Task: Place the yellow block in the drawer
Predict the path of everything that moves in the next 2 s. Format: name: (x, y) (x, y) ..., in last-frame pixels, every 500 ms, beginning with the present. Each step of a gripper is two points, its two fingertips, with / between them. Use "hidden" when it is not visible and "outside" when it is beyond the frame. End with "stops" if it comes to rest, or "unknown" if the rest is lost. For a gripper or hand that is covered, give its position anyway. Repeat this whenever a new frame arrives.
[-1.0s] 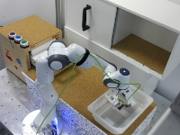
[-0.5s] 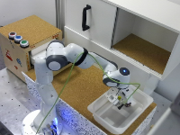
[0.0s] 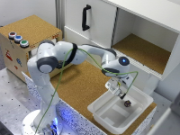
yellow block: (118, 84) hidden (90, 58) (73, 51) (58, 49)
gripper: (121, 84)/(118, 82) (109, 68)/(105, 66) (93, 56)/(89, 55) (76, 48)/(73, 48) (61, 45)/(58, 46)

